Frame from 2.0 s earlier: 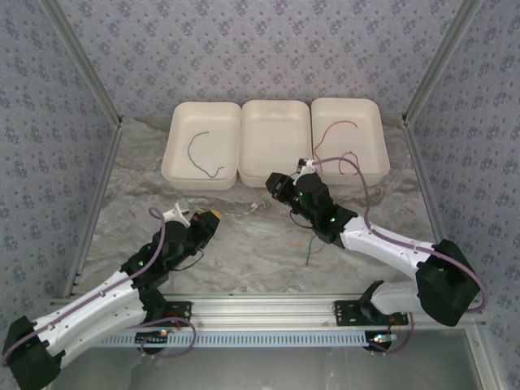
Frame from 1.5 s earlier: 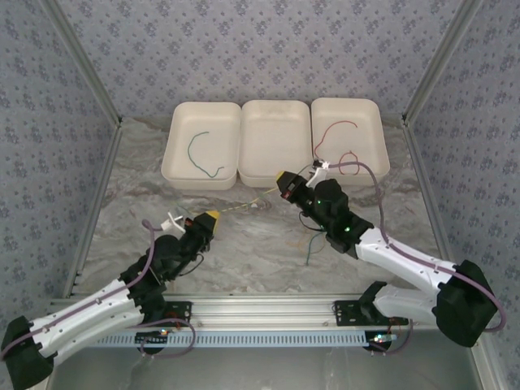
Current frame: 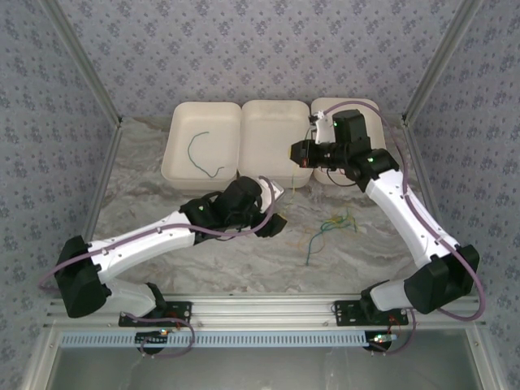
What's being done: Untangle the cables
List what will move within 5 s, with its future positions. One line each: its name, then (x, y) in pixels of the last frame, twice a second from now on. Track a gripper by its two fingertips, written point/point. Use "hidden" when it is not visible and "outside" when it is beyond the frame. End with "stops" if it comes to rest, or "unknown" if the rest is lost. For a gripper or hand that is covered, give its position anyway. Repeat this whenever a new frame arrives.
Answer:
yellow-green striped cable: (293, 184) (288, 176) (275, 134) (282, 99) (288, 117) (288, 138) (295, 146) stops
robot's left gripper: (268, 204)/(283, 219) (278, 211)/(279, 212) (271, 164)/(272, 165) (292, 112)/(292, 112) (292, 136)/(293, 136) (291, 141)/(292, 141) (290, 145)/(302, 143) (272, 124)/(286, 123) (252, 196)/(263, 195) (302, 223)/(316, 227) (316, 221)/(328, 226)
robot's right gripper: (289, 152)/(290, 152) (288, 150)/(291, 151) (329, 145)/(348, 148) (330, 169)/(347, 174) (329, 164)/(348, 168) (327, 164)/(346, 168) (327, 165)/(346, 170) (343, 185)/(361, 193) (347, 206)/(364, 216) (349, 218)/(363, 229) (349, 223)/(361, 234)

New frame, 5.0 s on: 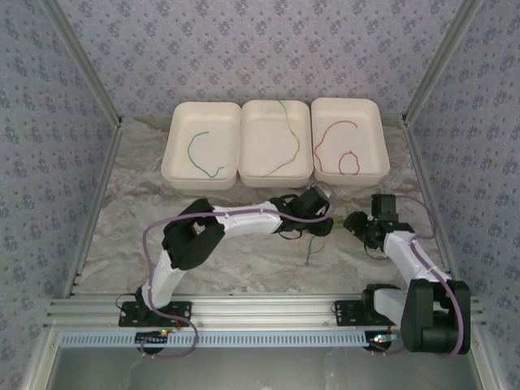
yellow-green striped cable: (341, 221) (340, 220) hidden hidden hidden (264, 177) (266, 192) (267, 205) (265, 208) (261, 209) (251, 210)
green cable: (323, 231) (323, 231) (323, 231) (317, 226) (307, 216) (299, 210) (295, 211) (291, 212) stops
yellow cable: (314, 237) (314, 237) (314, 237) (310, 233) (302, 225) (296, 221) (294, 224) stops
yellow cable: (335, 222) (335, 222) hidden hidden hidden (292, 214) (289, 218) (287, 222) stops
robot's left gripper: (315, 221)/(328, 226) (315, 219)/(325, 230) (326, 220)/(331, 228) (317, 220)/(317, 221) (266, 195)/(267, 195) (241, 196)/(241, 196) (242, 210)/(242, 211) (258, 222)/(259, 223) (257, 228)/(257, 229) (247, 225)/(248, 225) (238, 225)/(238, 225)
robot's right gripper: (349, 223)/(361, 234) (348, 224)/(358, 233) (348, 224)/(358, 233) (361, 216)/(362, 216) (361, 200)/(362, 200) (351, 181)/(361, 189) (317, 191)/(330, 197) (275, 198)/(293, 207) (273, 200)/(278, 203) (283, 191)/(284, 191) (287, 193)/(288, 193)

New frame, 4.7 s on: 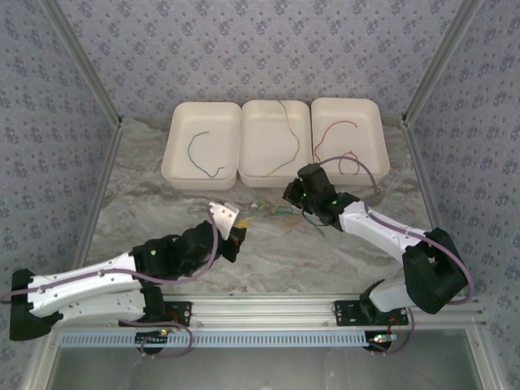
yellow-green striped cable: (258, 209) (244, 210) (246, 211) (247, 211) (247, 211) (242, 209) (241, 201) (246, 191) (248, 193) (253, 197) (258, 202)
robot's left gripper: (244, 225)/(245, 225) (232, 226)/(233, 227) (230, 228)/(231, 228) (234, 219)/(235, 219) (243, 219)/(243, 219) (237, 213)/(238, 213) (233, 213)/(234, 213) (234, 210)/(234, 209) (237, 207)/(237, 206) (239, 210)/(242, 209) (225, 202)/(238, 200)
robot's right gripper: (288, 191)/(288, 191) (291, 192)/(291, 192) (300, 190)/(313, 197) (282, 191)/(302, 196) (266, 200)/(285, 203) (244, 211)/(264, 213) (240, 212)/(259, 216) (255, 199)/(269, 206) (244, 200)/(252, 208) (244, 201)/(244, 201) (260, 203)/(260, 203)

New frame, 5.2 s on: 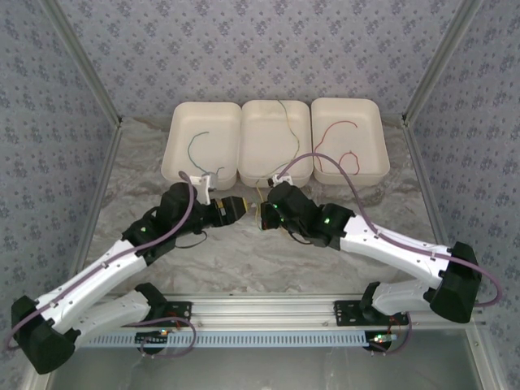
yellow-green striped cable: (260, 204) (255, 208) (262, 211) (269, 208) (269, 194) (272, 179) (276, 171) (281, 163) (285, 159) stops
robot's left gripper: (232, 207)/(246, 204) (244, 209)/(254, 200) (241, 203)/(241, 203) (239, 225)/(239, 225) (239, 228)/(239, 228) (225, 197)/(226, 197) (204, 213)/(212, 201) (197, 228)/(209, 220) (205, 237)/(218, 230) (214, 248)/(226, 243) (238, 234)/(251, 231)
robot's right gripper: (264, 207)/(265, 207) (260, 210)/(261, 210) (269, 205)/(270, 205) (280, 186)/(280, 186) (279, 176)/(279, 176) (283, 158)/(283, 159) (292, 105)/(293, 106) (280, 125)/(287, 125) (292, 144)/(308, 146) (294, 223)/(311, 229) (294, 213)/(314, 221)

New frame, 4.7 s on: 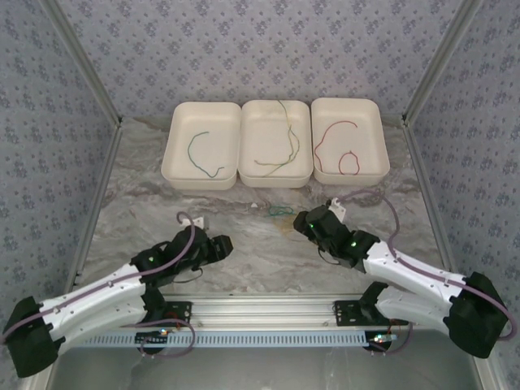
green cable: (291, 214) (291, 214) (291, 214) (291, 214) (291, 214) (291, 214) (272, 216) (237, 218) (209, 228) (204, 230) (204, 230)
yellow cable: (292, 226) (292, 226) (292, 226) (292, 226) (292, 226) (292, 226) (297, 220) (298, 210) (269, 233) (259, 240) (258, 240)
yellow cable: (287, 222) (287, 222) (287, 222) (287, 222) (287, 222) (286, 222) (269, 220) (239, 217) (207, 221) (200, 222) (199, 222)
robot's left gripper: (218, 246)/(230, 242) (252, 234)/(266, 232) (253, 223)/(266, 220) (267, 212)/(282, 207) (269, 220)/(280, 217) (277, 218)/(279, 217) (259, 222)/(259, 222) (222, 217)/(222, 217) (191, 218)/(191, 218) stops
robot's right gripper: (300, 219)/(316, 228) (291, 219)/(311, 223) (306, 223)/(306, 223) (321, 219)/(323, 220) (304, 230)/(319, 239) (302, 224)/(310, 238) (321, 220)/(321, 221) (329, 181)/(329, 182) (303, 165)/(303, 165) (268, 215)/(284, 216) (263, 213)/(273, 218)

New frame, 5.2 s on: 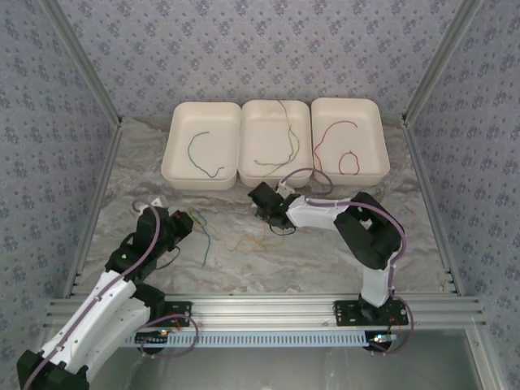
green cable: (204, 230) (201, 233) (198, 236) (195, 238) (191, 240) (188, 242) (188, 242) (188, 242) (188, 242) hidden hidden
yellow cable: (258, 240) (269, 214) (279, 188) (282, 170) (286, 152) (290, 134) (284, 132) (278, 138) (275, 143) stops
yellow cable: (198, 222) (195, 227) (193, 232) (206, 213) (220, 194) (234, 175) (260, 165) (265, 166) stops
robot's left gripper: (189, 217)/(189, 217) (182, 228)/(182, 228) (185, 232)/(185, 231) (182, 224)/(182, 223) (168, 162)/(169, 161) (223, 167)/(223, 166) (264, 141)/(265, 140) (247, 152)/(259, 148) (202, 168)/(217, 160) (156, 231)/(167, 219) (132, 251)/(140, 238)
robot's right gripper: (268, 211)/(271, 212) (298, 169)/(298, 169) (334, 136)/(334, 137) (350, 95)/(350, 95) (340, 89)/(340, 90) (298, 83)/(299, 83) (287, 75)/(288, 75) (277, 103)/(286, 107) (273, 123)/(286, 125) (210, 246)/(220, 237) (195, 256)/(205, 244)

